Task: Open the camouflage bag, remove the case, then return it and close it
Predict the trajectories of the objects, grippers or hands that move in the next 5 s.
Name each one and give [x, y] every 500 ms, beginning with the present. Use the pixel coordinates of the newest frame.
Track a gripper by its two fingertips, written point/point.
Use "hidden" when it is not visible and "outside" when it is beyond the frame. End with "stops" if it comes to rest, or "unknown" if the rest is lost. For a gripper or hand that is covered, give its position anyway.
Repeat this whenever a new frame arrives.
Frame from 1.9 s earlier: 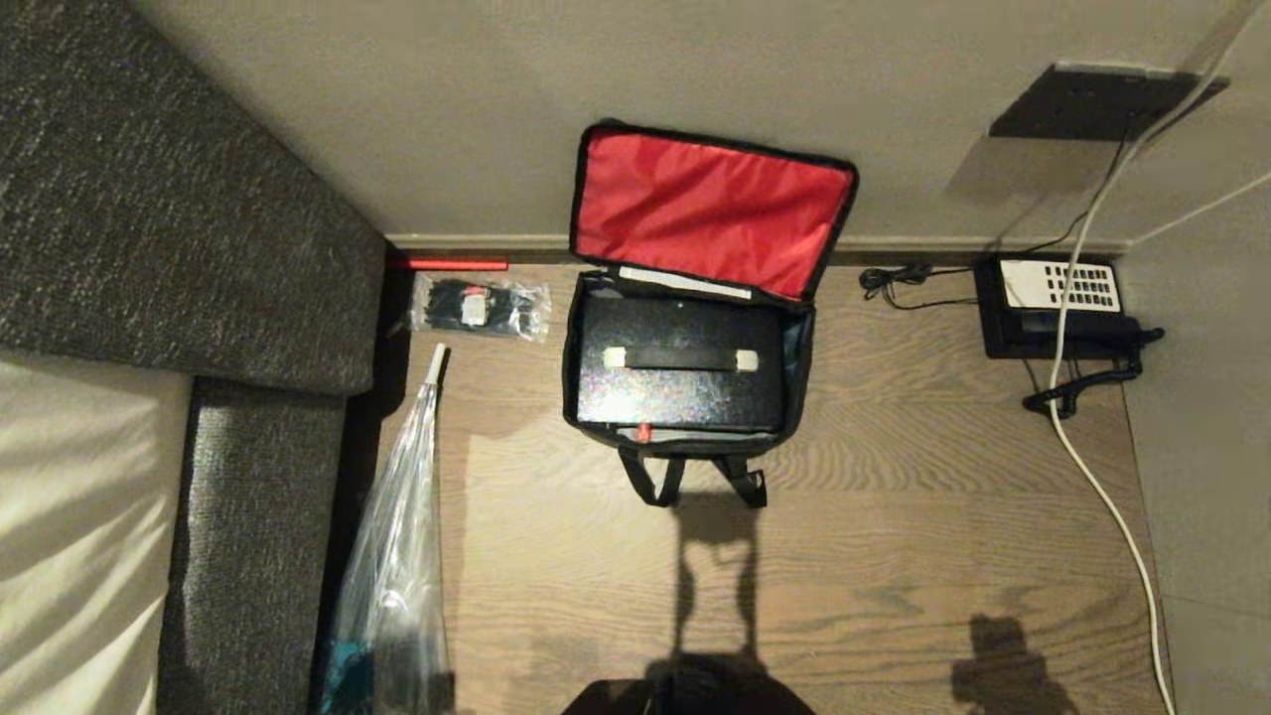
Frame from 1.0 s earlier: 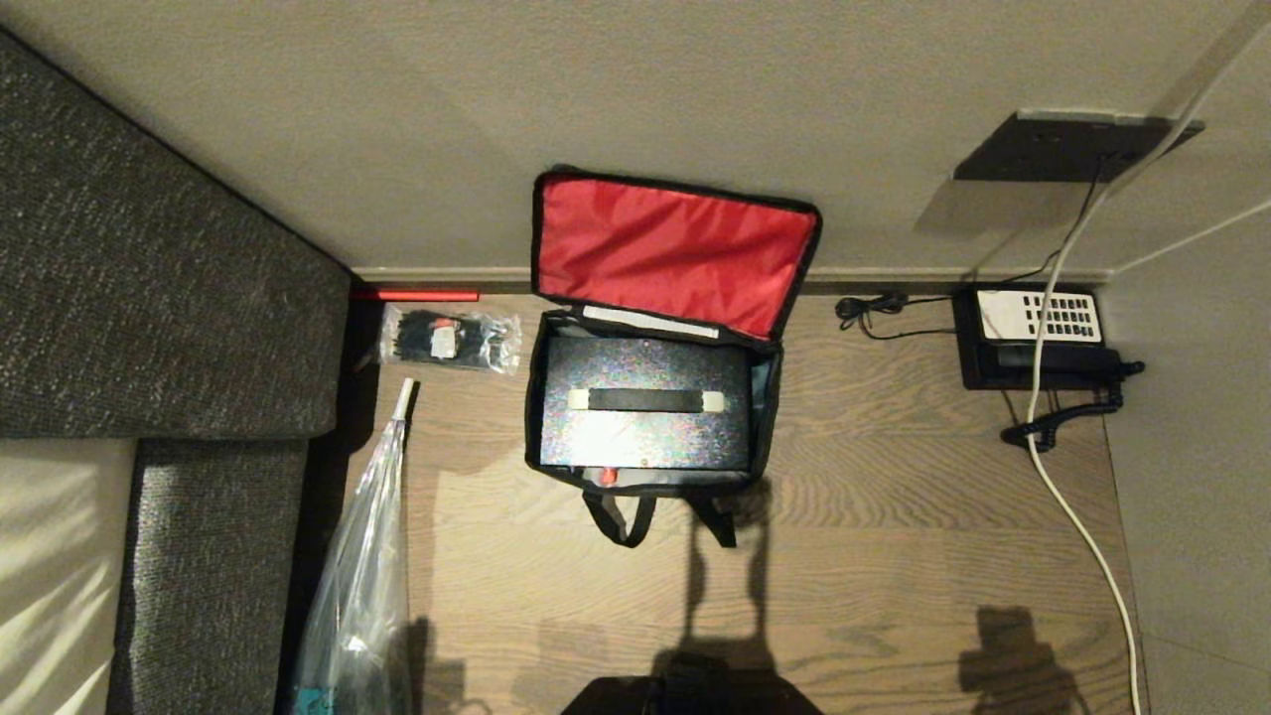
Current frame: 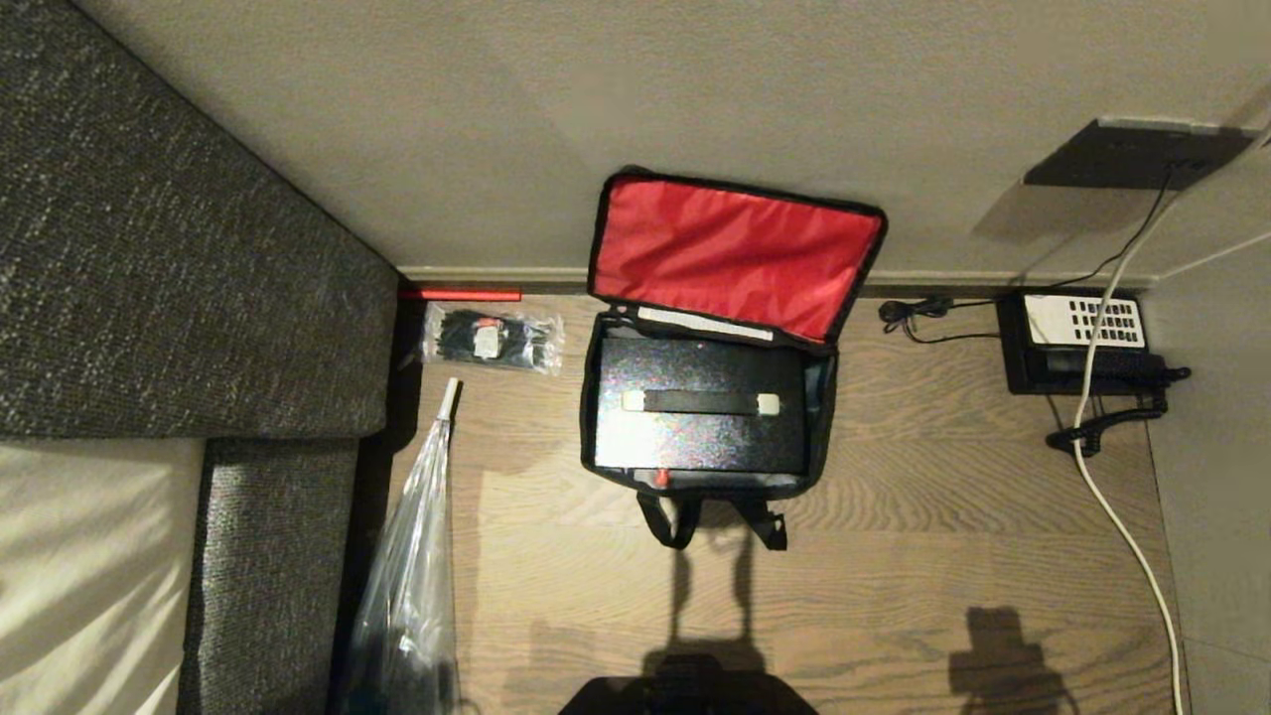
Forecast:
camouflage bag with red-lined lid: [723, 346] [719, 357] [711, 385] [707, 409] [705, 419] [703, 429] stops
black case with handle: [699, 407] [699, 415] [696, 437] [693, 458] [692, 467] stops
robot's right gripper: outside outside outside outside outside outside outside [882, 427]/[884, 426] [722, 462]/[751, 440] [748, 463]/[770, 409] [712, 476]/[732, 416]

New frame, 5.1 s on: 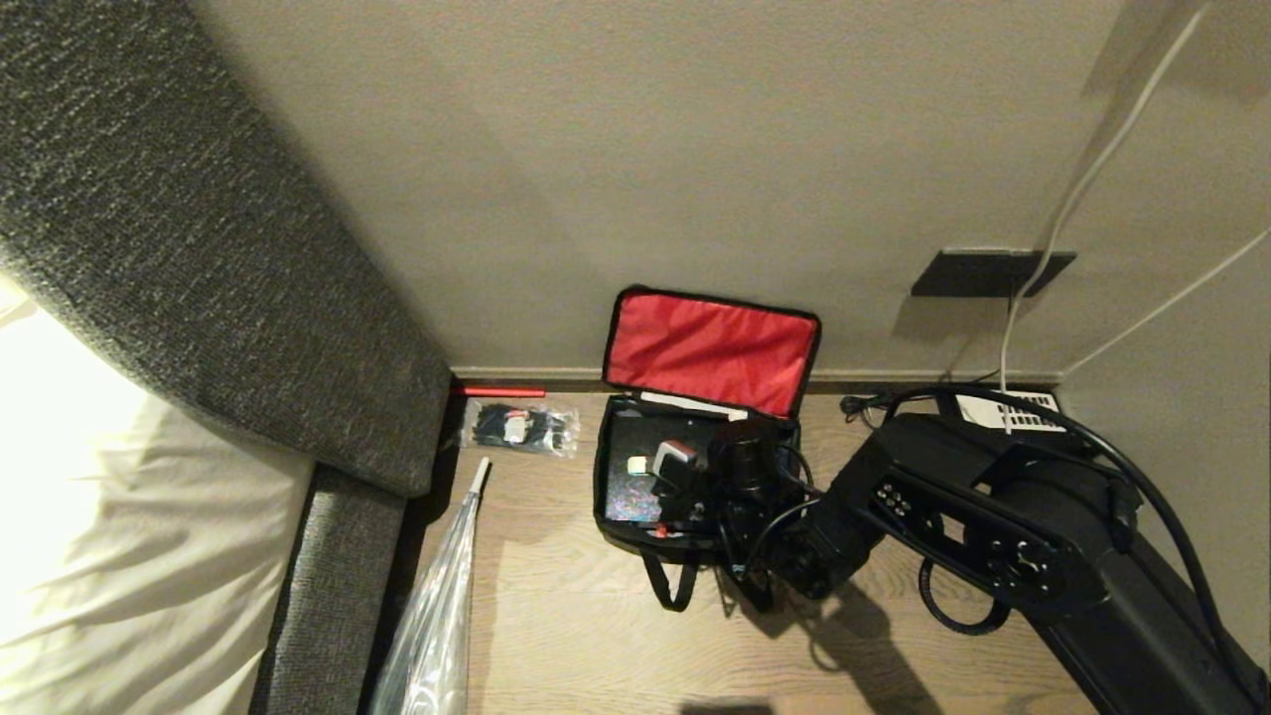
black case with handle: [691, 477] [691, 477] [691, 477] [701, 466] [707, 459] stops
robot's right gripper: [710, 480]/[729, 419] [695, 487]/[716, 426] [693, 473]/[708, 413] [711, 444]/[717, 388] [713, 446]/[715, 391] [716, 448]/[719, 392] [714, 433]/[719, 378] [718, 435]/[722, 384] [719, 422]/[721, 404] [719, 415]/[719, 411] [709, 403]/[711, 398]

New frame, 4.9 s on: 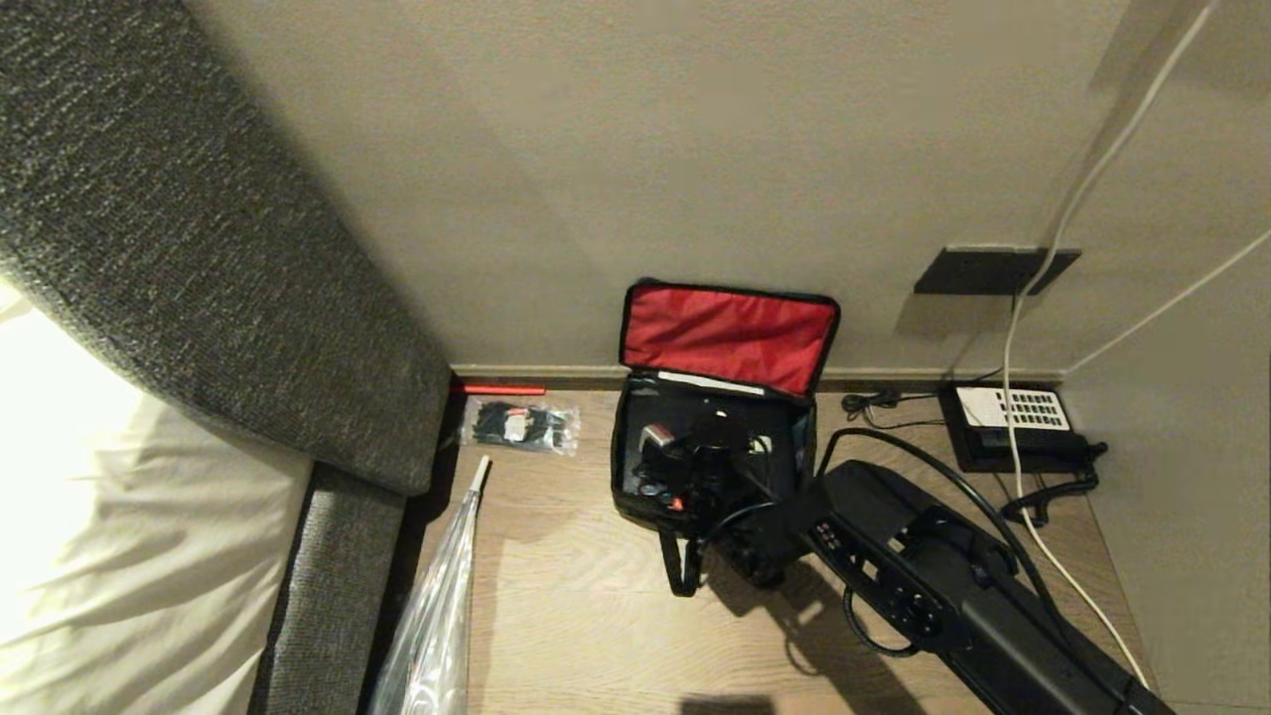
camouflage bag with red-lined lid: [721, 417] [701, 432] [689, 430] [681, 457] [664, 485] [670, 490] [676, 485] [686, 477] [691, 467] [692, 456] [693, 444]
black case with handle: [709, 453] [692, 445] [681, 433] [675, 458] [661, 491] [667, 500] [674, 494] [683, 475] [688, 458] [688, 442] [689, 425]
robot's right gripper: [711, 409]/[713, 405] [700, 387]/[702, 382] [690, 365]/[693, 360] [682, 399]/[685, 394] [655, 429]/[658, 423] [663, 448]/[666, 443] [678, 448]/[681, 443] [685, 437]/[688, 431] [690, 407]/[693, 401] [690, 390]/[694, 383] [693, 376]/[696, 370]

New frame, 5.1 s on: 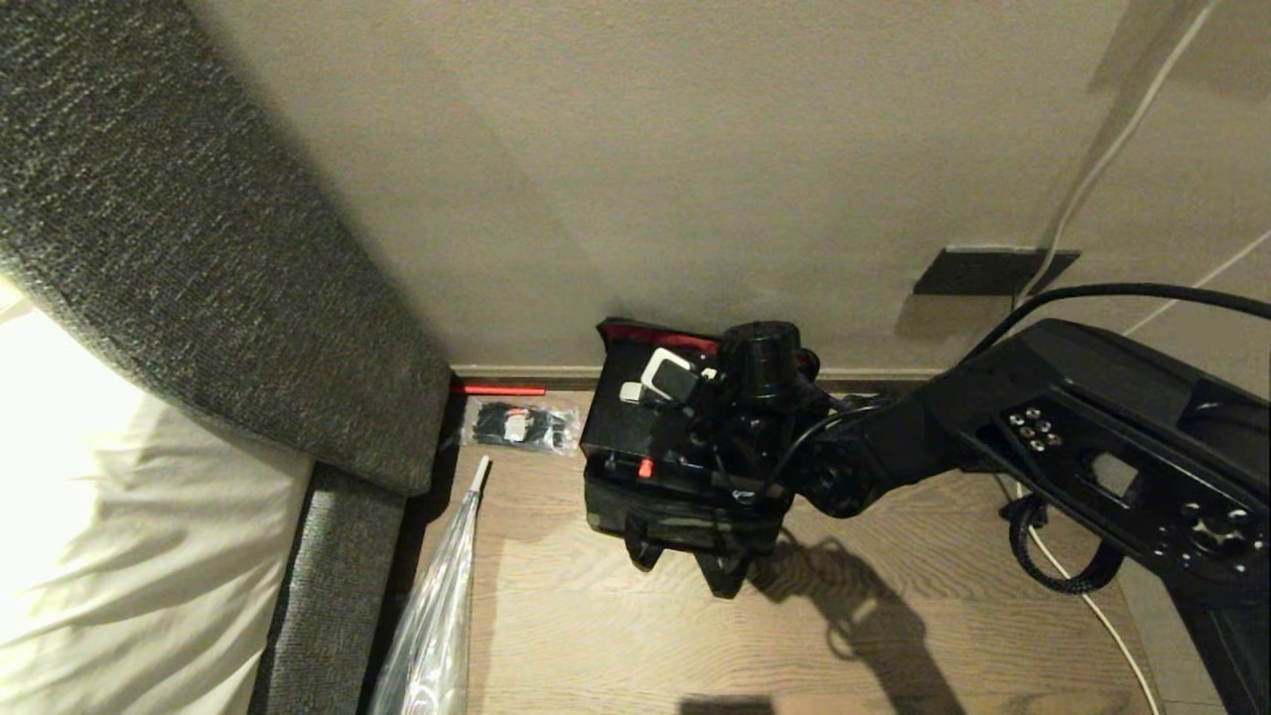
camouflage bag with red-lined lid: [693, 443] [698, 437] [701, 440] [699, 448] [697, 465] [695, 477] stops
black case with handle: [689, 423] [704, 408] [778, 398] [842, 433] [885, 471] stops
robot's right gripper: [693, 374]/[696, 367] [709, 358]/[713, 351] [788, 336]/[792, 330] [884, 355]/[889, 348] [1001, 381]/[1002, 379] [1008, 402]/[1009, 400] [1041, 430]/[1043, 428] [1039, 525]/[1041, 524] [918, 463]/[952, 435] [897, 467]/[917, 411] [895, 473]/[911, 411]

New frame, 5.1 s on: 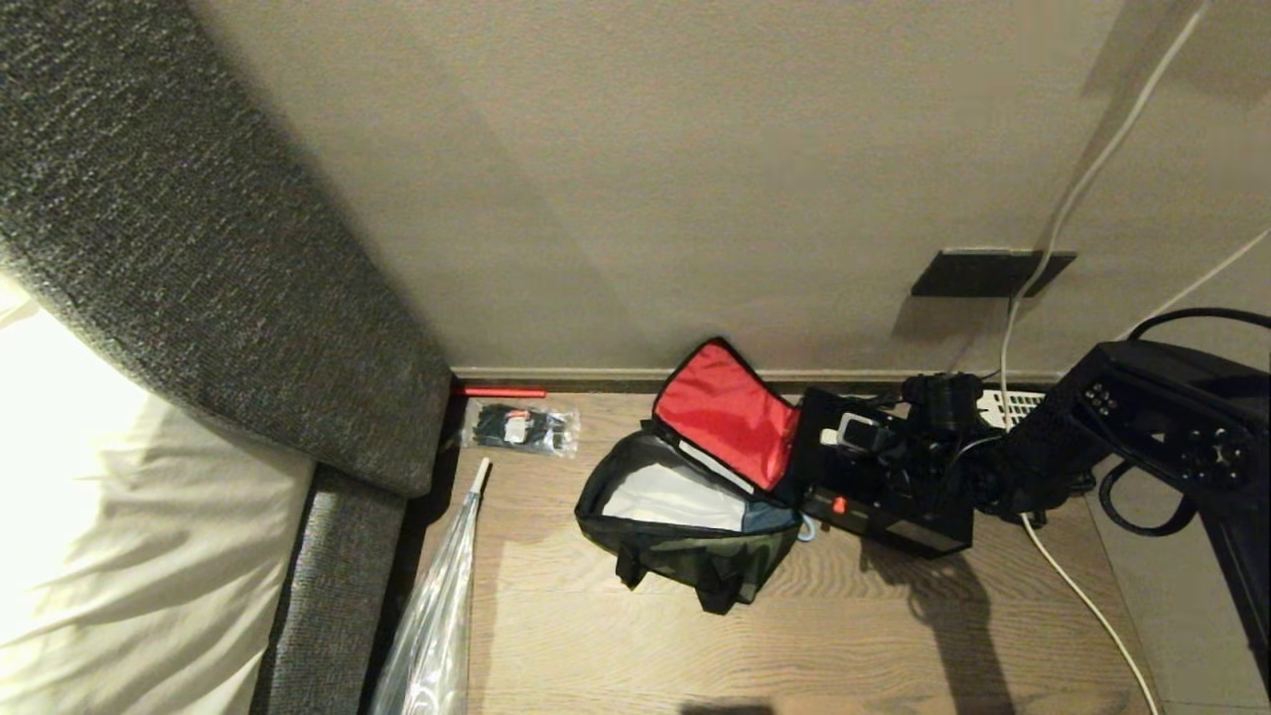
black case with handle: [882, 473] [882, 473] [882, 473] [882, 473] [882, 473] [883, 474] [885, 476] [893, 472] [921, 471] [961, 495] [965, 518]
robot's right gripper: [894, 473]/[912, 411] [880, 468]/[912, 408] [875, 482]/[907, 423] [869, 463]/[904, 407] [878, 456]/[910, 401] [885, 454]/[901, 426] [896, 440]/[898, 436] [911, 438]/[913, 434] [948, 426]/[951, 422] [1016, 449]/[1018, 445] [1018, 459]/[1019, 458]

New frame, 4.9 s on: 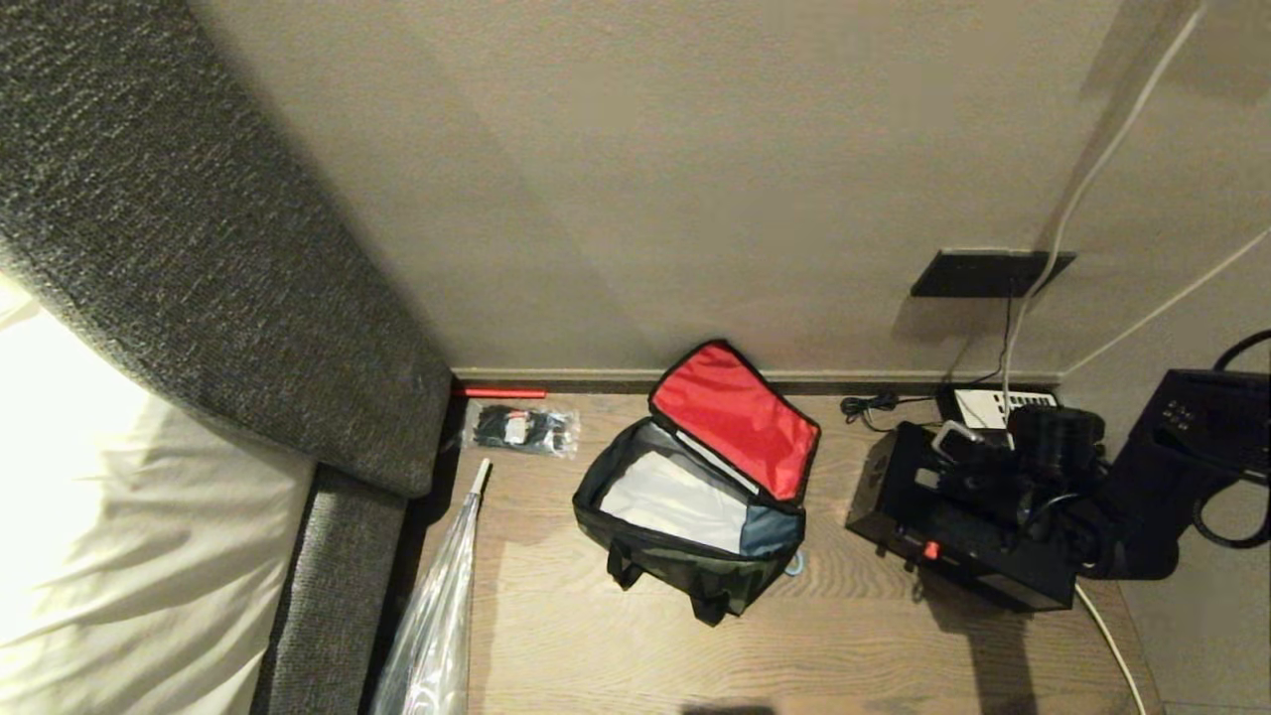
black case with handle: [965, 518] [965, 518] [965, 518] [965, 518] [965, 518] [965, 518] [965, 518] [965, 518] [968, 525] [977, 544] [984, 533]
robot's right gripper: [1019, 457]/[1020, 455] [1015, 458]/[1016, 457] [909, 504]/[910, 502] [808, 492]/[820, 485] [751, 465]/[794, 469] [755, 494]/[810, 522] [756, 530]/[823, 546] [758, 511]/[823, 521] [805, 516]/[879, 525] stops

